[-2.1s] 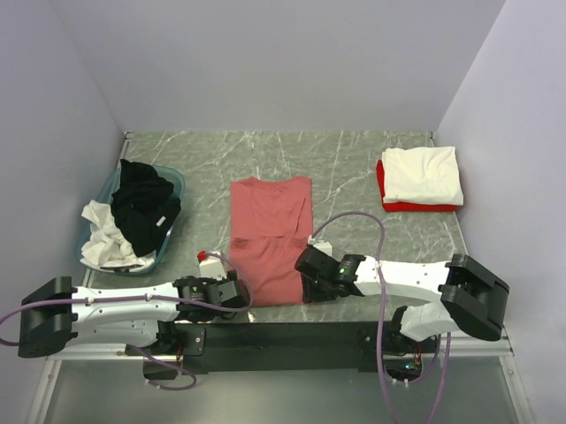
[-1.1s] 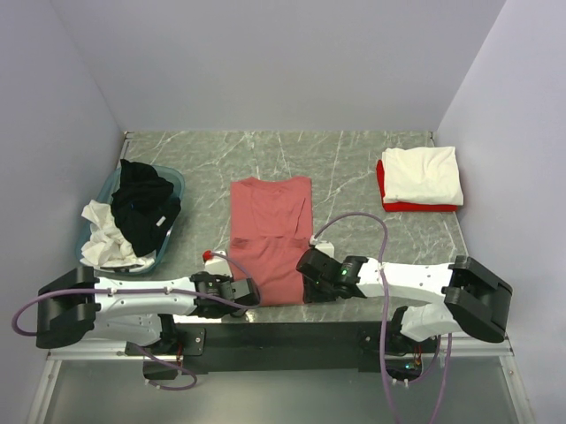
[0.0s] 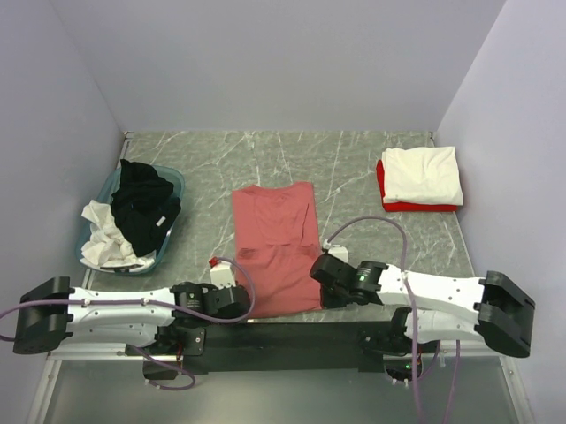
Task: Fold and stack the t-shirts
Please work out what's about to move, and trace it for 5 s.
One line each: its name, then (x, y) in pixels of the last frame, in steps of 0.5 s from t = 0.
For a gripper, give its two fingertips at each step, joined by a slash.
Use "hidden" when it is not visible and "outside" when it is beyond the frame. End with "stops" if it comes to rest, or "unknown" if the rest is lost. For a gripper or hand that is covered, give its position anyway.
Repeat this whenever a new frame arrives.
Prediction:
pink t-shirt: (279, 250) (277, 241) (278, 235) (285, 250) (289, 269) (289, 264) (290, 254) (290, 252) (290, 250) (289, 245) (290, 238)
robot's left gripper: (243, 312)/(243, 312) (251, 287)/(251, 287) (246, 269)/(246, 269) (249, 292)/(249, 292) (252, 317)/(252, 317) (251, 296)/(251, 296) (255, 255)/(255, 255) (252, 235)/(252, 235) (253, 229)/(253, 229) (254, 224)/(254, 224) (235, 204)/(258, 200)
robot's right gripper: (323, 303)/(323, 303) (318, 285)/(318, 285) (320, 255)/(320, 255) (328, 288)/(328, 288) (333, 308)/(333, 308) (329, 292)/(329, 292) (329, 250)/(329, 250) (328, 234)/(328, 234) (324, 228)/(324, 228) (323, 225)/(323, 225) (313, 207)/(327, 205)

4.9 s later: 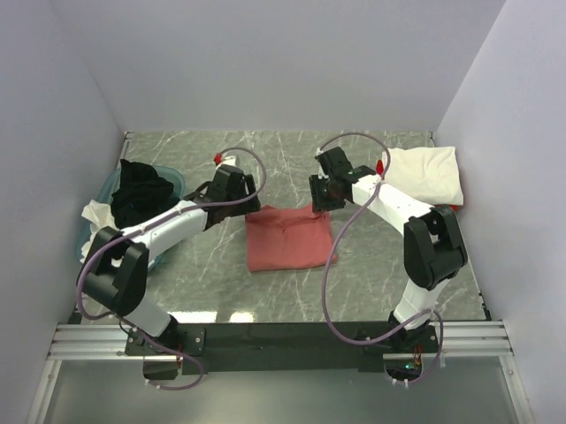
pink t-shirt: (290, 238) (290, 238) (290, 238) (291, 237) (291, 236) (291, 236) (291, 235) (292, 233) (291, 233) (290, 235) (326, 198)
robot's left gripper: (238, 208)/(259, 204) (248, 220)/(272, 219) (274, 251)/(297, 254) (279, 253)/(301, 257) (280, 242)/(305, 247) (252, 233)/(277, 234) (248, 240)/(273, 240) (253, 236)/(277, 236) (254, 236)/(277, 236) (253, 237)/(277, 237) (239, 238)/(264, 237)
robot's right gripper: (314, 210)/(325, 208) (311, 203)/(327, 201) (294, 224)/(308, 222) (293, 204)/(307, 203) (305, 207)/(321, 207) (318, 228)/(337, 232) (318, 229)/(337, 235) (306, 228)/(325, 233) (290, 229)/(306, 232) (295, 234)/(295, 234) (336, 193)/(338, 194)

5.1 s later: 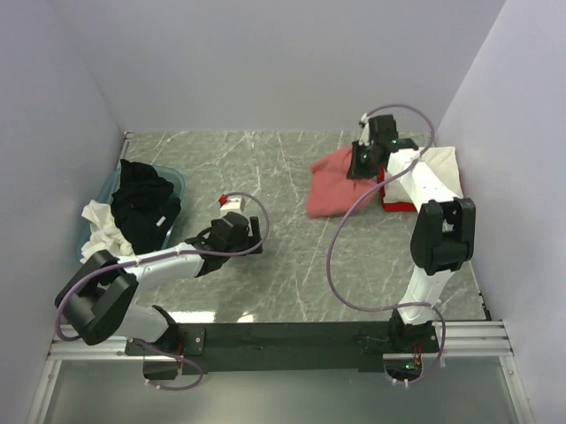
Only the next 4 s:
pink t-shirt: (341, 183) (385, 167) (401, 162) (421, 160) (424, 166) (428, 171) stops
robot's left gripper: (236, 242)/(260, 241) (234, 245)/(258, 244) (237, 242)/(261, 241) (238, 241)/(262, 240) (239, 239)/(263, 239) (239, 240)/(263, 239) (235, 243)/(259, 243) (221, 229)/(246, 226) (207, 231)/(233, 227)
robot's right gripper: (349, 177)/(352, 177) (391, 159)/(394, 159) (409, 155)/(412, 156) (430, 151)/(433, 152) (436, 154)/(441, 156) (427, 147)/(452, 154) (421, 139)/(452, 145) (351, 198)/(378, 199) (326, 244)/(350, 242)

